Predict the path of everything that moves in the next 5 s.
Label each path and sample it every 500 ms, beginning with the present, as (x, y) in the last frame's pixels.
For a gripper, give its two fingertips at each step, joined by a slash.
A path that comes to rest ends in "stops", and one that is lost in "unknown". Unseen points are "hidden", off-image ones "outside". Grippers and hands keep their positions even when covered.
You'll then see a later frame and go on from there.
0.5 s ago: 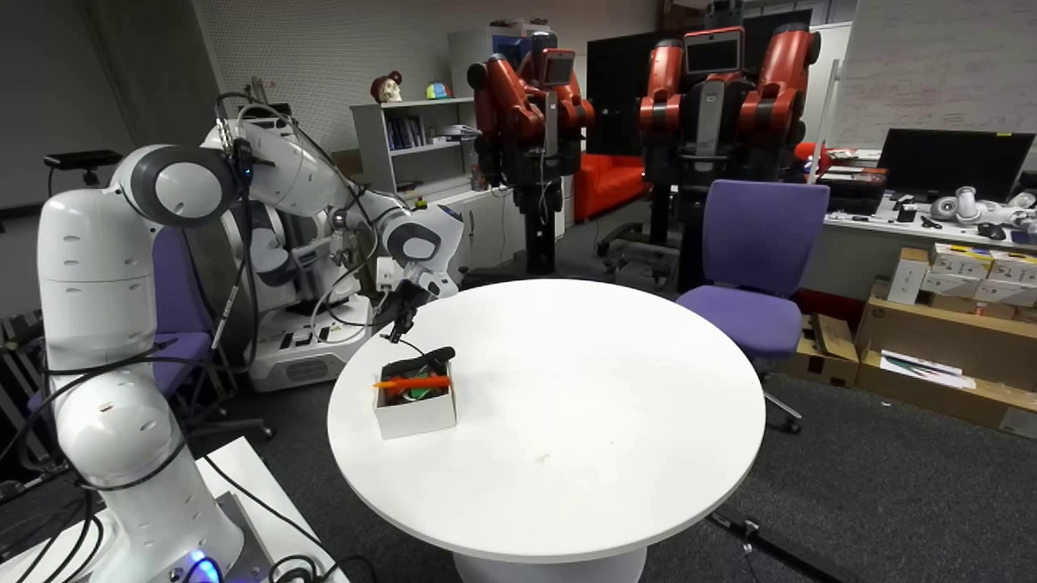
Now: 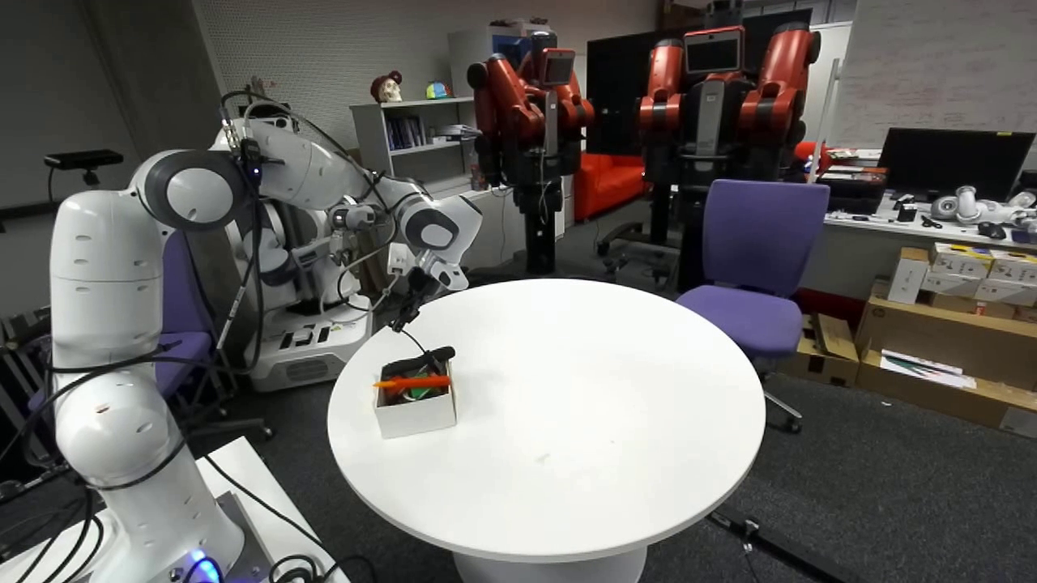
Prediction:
gripper: (397, 333)/(398, 330) (410, 332)/(411, 330) (409, 326)/(410, 323) (406, 323)/(407, 321) (399, 326)/(401, 324) (403, 332)/(404, 330) (404, 337)/(410, 330) (408, 335)/(417, 323) (422, 331)/(430, 315) (416, 315)/(429, 296) (416, 316)/(428, 295)

